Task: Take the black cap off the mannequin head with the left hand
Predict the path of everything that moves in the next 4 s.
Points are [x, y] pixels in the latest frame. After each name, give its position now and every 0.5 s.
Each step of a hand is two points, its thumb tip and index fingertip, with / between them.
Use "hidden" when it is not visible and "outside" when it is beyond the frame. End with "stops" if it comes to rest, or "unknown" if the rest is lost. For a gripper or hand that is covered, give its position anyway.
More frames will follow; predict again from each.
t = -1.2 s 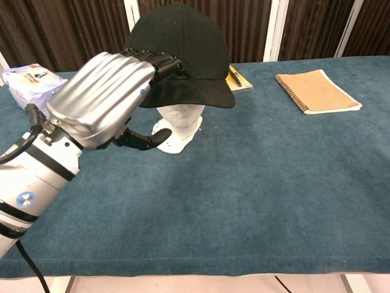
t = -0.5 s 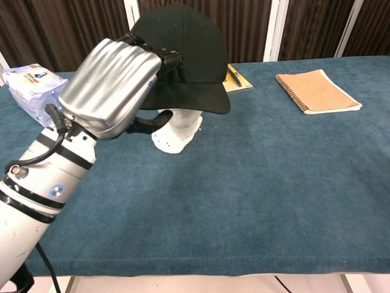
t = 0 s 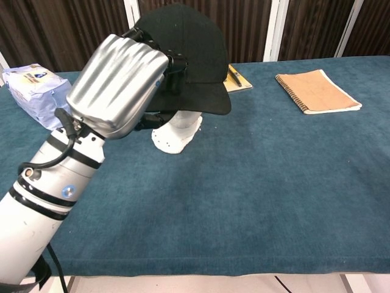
black baseball cap: [178, 62] [179, 56] [179, 40] [176, 16] [144, 3] [96, 25] [46, 64] [47, 127] [46, 155]
left robot hand: [178, 107]/[177, 91] [181, 99]/[177, 87] [181, 74]/[177, 64] [172, 33]/[165, 20] outside outside [19, 84]/[12, 65] [29, 162]/[37, 121] [14, 202]/[36, 161]

